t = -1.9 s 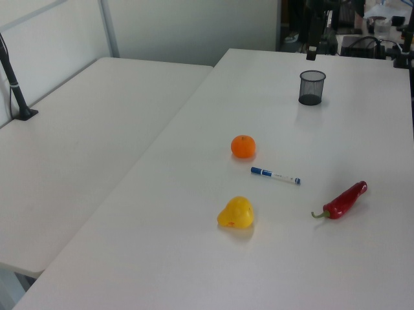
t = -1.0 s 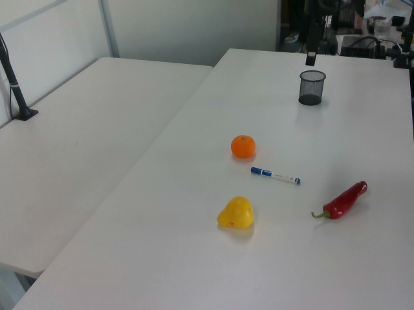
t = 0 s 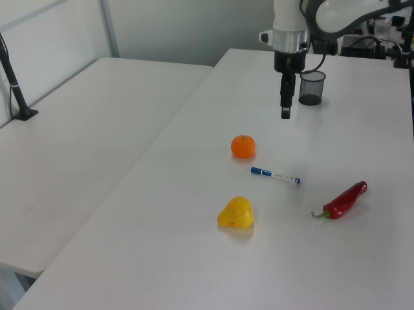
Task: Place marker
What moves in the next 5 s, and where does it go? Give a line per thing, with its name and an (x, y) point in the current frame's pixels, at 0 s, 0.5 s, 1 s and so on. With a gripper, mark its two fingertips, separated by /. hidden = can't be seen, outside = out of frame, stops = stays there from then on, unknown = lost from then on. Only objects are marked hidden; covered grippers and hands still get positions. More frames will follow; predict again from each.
blue and white marker: (276, 176) (276, 176) (276, 176) (276, 176) (276, 176) (276, 175) (277, 167) (282, 145) (303, 98) (320, 59) (322, 36)
gripper: (287, 104)/(285, 118) (278, 122)/(276, 137) (270, 144)/(268, 160) (267, 156)/(266, 172) (267, 165)/(266, 178) (267, 170)/(266, 176) (267, 171)/(266, 174) (270, 149)/(269, 152) (293, 96)/(293, 99) (310, 57)/(309, 59) (314, 32)/(313, 34)

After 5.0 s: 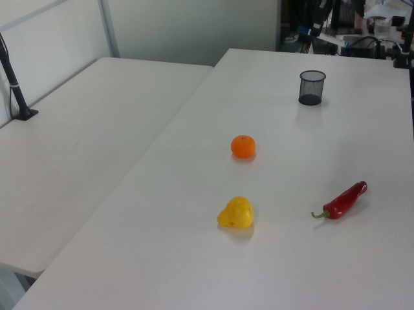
blue and white marker: (323, 37) (319, 27) (312, 38) (306, 53) (306, 61) (309, 72) (310, 83) stops
gripper: (315, 35)/(313, 36) (312, 18)/(309, 19) (308, 31)/(305, 32) (301, 50)/(298, 52) (301, 55)/(298, 57) (304, 59)/(301, 61) (310, 54)/(299, 62) (318, 46)/(304, 57) (337, 22)/(322, 31) (339, 15)/(325, 23) (325, 33)/(314, 42)

